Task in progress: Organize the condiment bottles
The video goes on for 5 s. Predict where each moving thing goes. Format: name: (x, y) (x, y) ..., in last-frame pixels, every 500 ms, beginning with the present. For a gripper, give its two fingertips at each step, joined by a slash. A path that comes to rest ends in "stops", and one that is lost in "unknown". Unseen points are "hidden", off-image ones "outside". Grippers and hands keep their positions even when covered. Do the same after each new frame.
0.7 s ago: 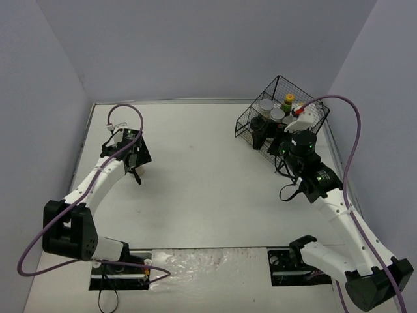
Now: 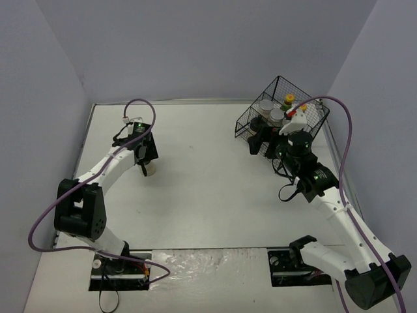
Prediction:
black-lidded spice jar: (148, 166) (214, 168) (223, 173) (223, 173) (223, 173) (223, 173) (225, 172) (229, 171) hidden hidden hidden
left gripper: (156, 157)/(139, 160) (222, 160)/(206, 159) (240, 153)/(216, 150) (221, 147)/(195, 144) (156, 151)/(129, 153) (126, 162)/(98, 166) (122, 166)/(93, 171) stops
right gripper: (253, 153)/(269, 157) (252, 154)/(268, 158) (253, 155)/(269, 157) (252, 157)/(267, 158) (230, 168)/(239, 163) (220, 174)/(231, 168) (218, 177)/(233, 171) (229, 171)/(242, 165) (252, 151)/(266, 150) (265, 140)/(281, 141) (264, 143)/(282, 143)

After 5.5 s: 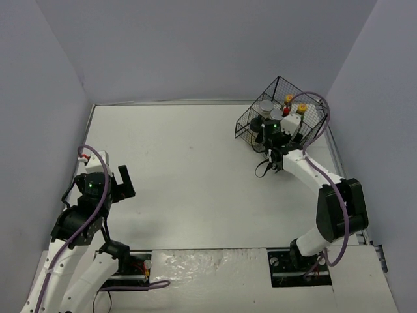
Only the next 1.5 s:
right gripper: (259, 141)/(283, 143) (286, 149)/(301, 159) (302, 185)/(317, 194) (302, 186)/(318, 196)

